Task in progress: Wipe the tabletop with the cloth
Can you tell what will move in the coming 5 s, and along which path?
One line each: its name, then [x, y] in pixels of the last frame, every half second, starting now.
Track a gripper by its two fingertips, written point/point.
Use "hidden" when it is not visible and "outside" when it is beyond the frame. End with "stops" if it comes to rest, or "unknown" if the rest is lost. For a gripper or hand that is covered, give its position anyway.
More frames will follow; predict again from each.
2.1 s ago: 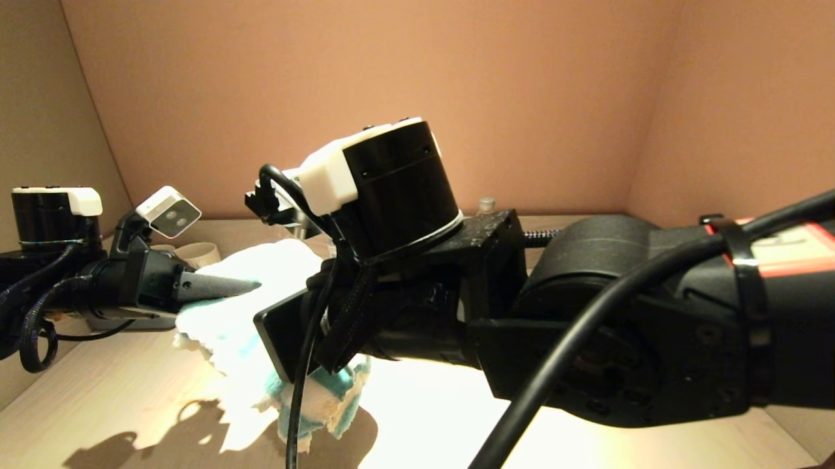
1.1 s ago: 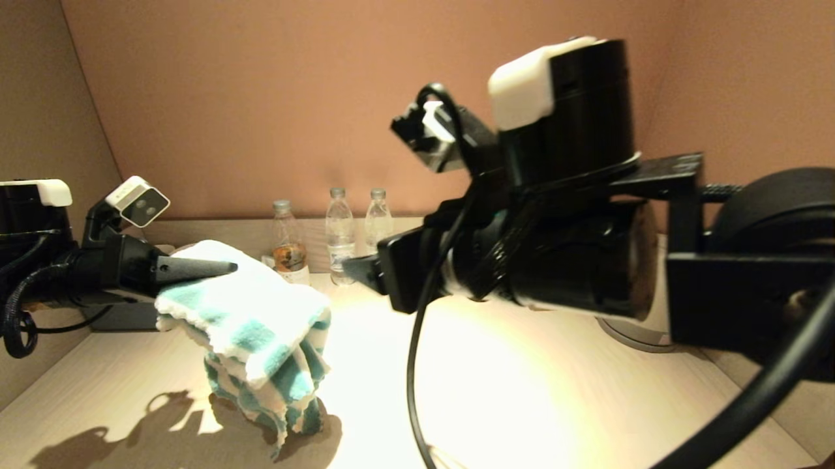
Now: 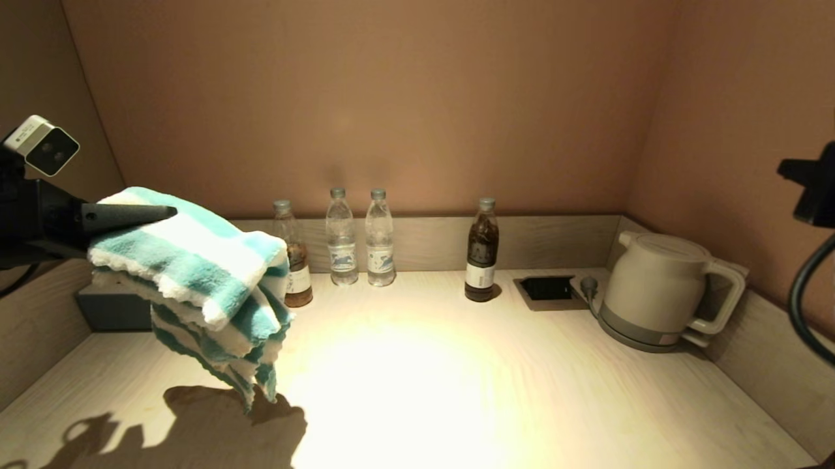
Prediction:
teal and white striped cloth: [200, 283] [200, 283] [200, 281] [204, 281] [207, 281] [210, 282] [216, 283] [217, 283] [194, 276] [174, 277] [184, 306]
robot's left gripper: [184, 211]/[182, 209] [181, 208]/[179, 206] [182, 207]/[179, 205] [186, 206]/[184, 205] [190, 205]/[188, 203] [194, 205]/[192, 203] [199, 204]/[197, 202] [204, 208]/[203, 206] [185, 186]/[186, 184] [174, 195]/[177, 195] [196, 233]/[200, 233]
robot's right gripper: [765, 161]/[766, 161] outside outside outside outside outside outside outside stops

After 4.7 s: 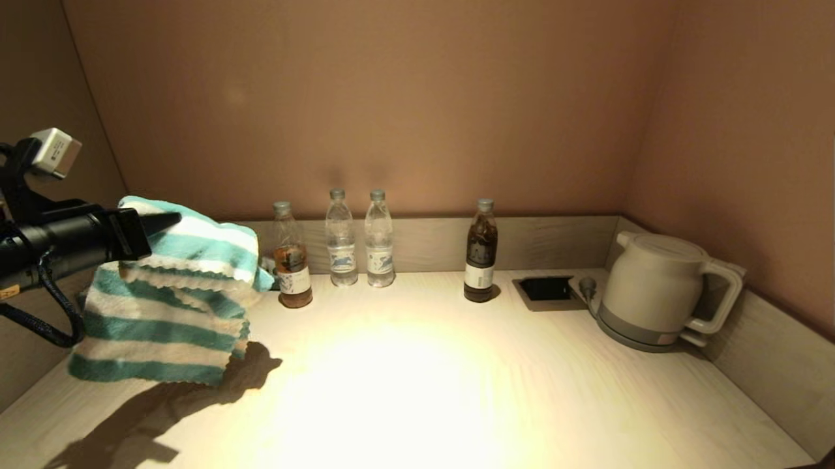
teal and white striped cloth: [170, 292] [197, 318] [239, 298] [282, 319] [325, 358] [332, 374] [321, 381] [271, 380] [194, 373] [137, 375] [113, 388]
robot's left gripper: [176, 212]/[180, 212] [215, 243]/[219, 243] [244, 211]/[248, 210] [300, 238]/[304, 237] [343, 315]/[347, 314] [336, 374]/[340, 374] [320, 388]/[324, 388] [265, 391]/[268, 391] [192, 380]/[196, 379] [128, 380]/[133, 379] [106, 407]/[111, 405]

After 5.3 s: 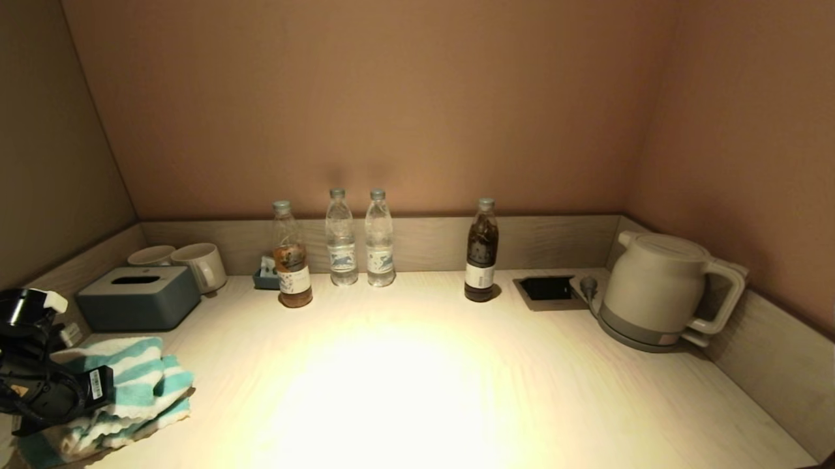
teal and white striped cloth: [102, 397] [167, 389] [233, 380] [312, 358] [364, 344] [368, 340] [353, 338] [330, 337] [290, 346] [214, 356] [142, 367]
robot's left gripper: [107, 416]/[111, 414] [175, 407]/[179, 406] [280, 359]/[284, 358] [361, 331]/[364, 331] [413, 297]/[416, 298] [412, 306]/[415, 307] [389, 298]/[391, 299] [364, 301]/[367, 301] [318, 323]/[320, 323] [237, 320]/[240, 320] [166, 333]/[170, 332]

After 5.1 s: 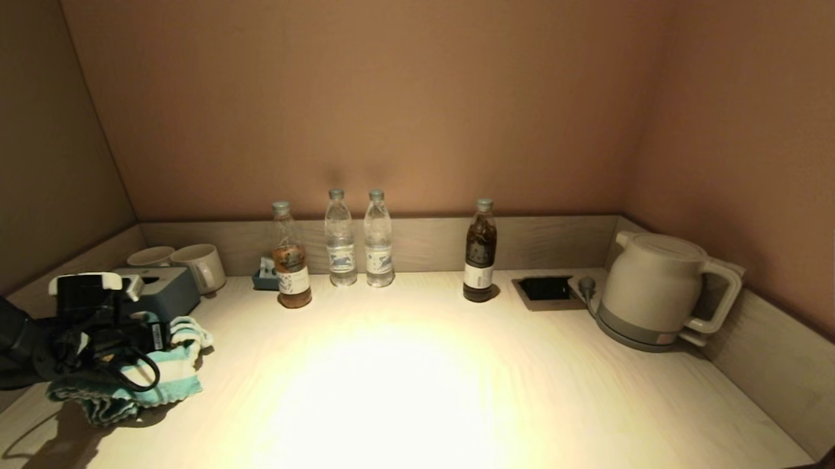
teal and white striped cloth: [133, 369] [97, 379] [60, 389] [37, 403] [36, 423] [78, 427] [153, 416] [238, 416] [282, 424] [276, 400] [189, 261]
robot's left gripper: [157, 333]/[161, 333] [103, 338]/[107, 337] [59, 361]/[63, 360] [33, 389]/[37, 387] [55, 415]/[60, 414] [114, 410]/[119, 409] [215, 385]/[219, 384] [296, 374]/[300, 375] [338, 385]/[342, 386] [318, 331]/[322, 331] [157, 174]/[162, 173]

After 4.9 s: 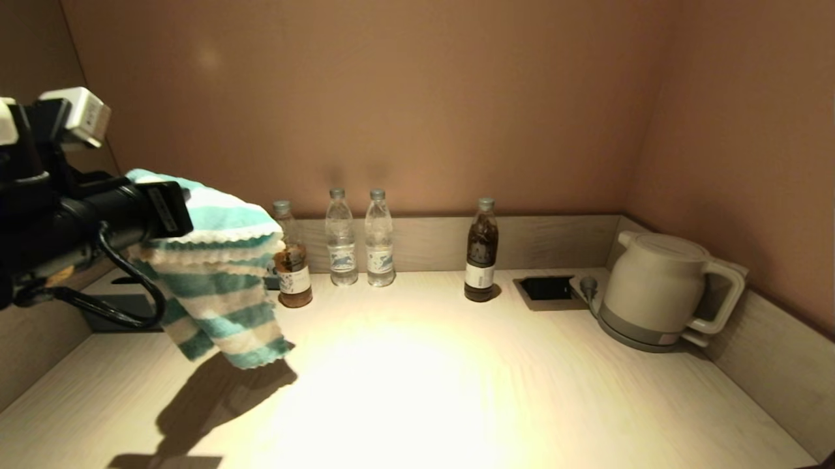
teal and white striped cloth: [211, 267] [40, 222] [32, 242] [36, 267] [43, 297] [61, 336] [64, 343] [61, 354] [52, 370] [44, 381] [45, 382]
robot's left gripper: [184, 190]/[189, 189] outside outside outside [17, 219]/[23, 217] [44, 261]/[49, 260] [36, 291]/[63, 285] [6, 298]/[73, 284] outside/[70, 273] outside/[87, 288] [3, 322]/[90, 302]

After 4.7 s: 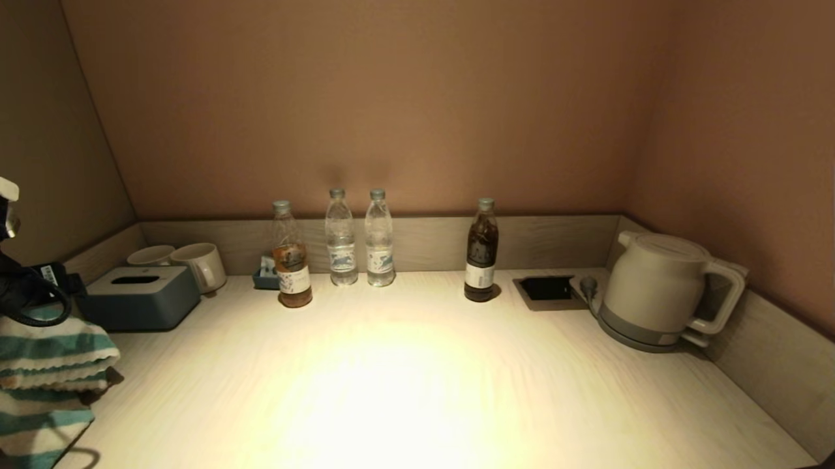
robot's left gripper: outside/[85, 289] [18, 338]/[102, 317] [33, 348]/[116, 328] [17, 328]/[106, 308] outside/[74, 282] [2, 260]/[43, 249] [23, 203]/[25, 203] outside outside outside outside

